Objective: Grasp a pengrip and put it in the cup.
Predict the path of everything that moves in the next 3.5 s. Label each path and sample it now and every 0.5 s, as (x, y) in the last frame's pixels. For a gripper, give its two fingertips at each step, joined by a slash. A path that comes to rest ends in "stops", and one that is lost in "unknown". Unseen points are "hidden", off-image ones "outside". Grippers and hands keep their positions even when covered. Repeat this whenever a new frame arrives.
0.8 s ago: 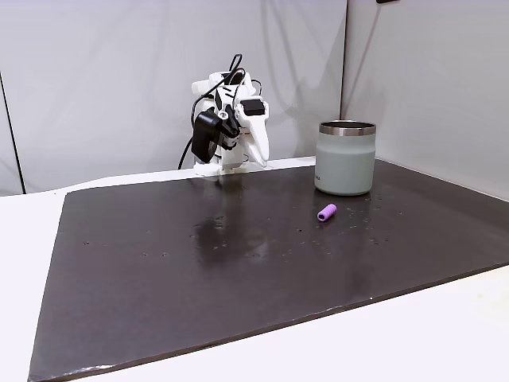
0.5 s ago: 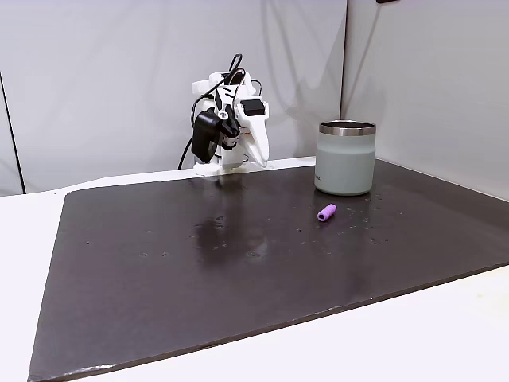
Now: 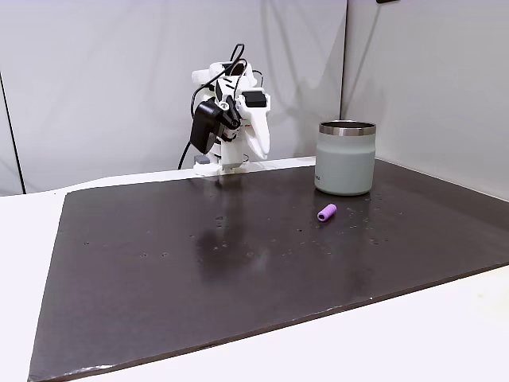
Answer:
purple pen grip: (327, 213) (327, 213) (327, 213) (327, 213) (326, 213) (323, 187) (330, 152) (343, 124)
white robot gripper: (264, 158)/(267, 157) (288, 163)/(293, 159) (302, 188)/(319, 187) (316, 209)/(343, 211) (322, 212)/(340, 215) (320, 185)/(332, 189) (326, 150)/(338, 153) (340, 122)/(350, 124)

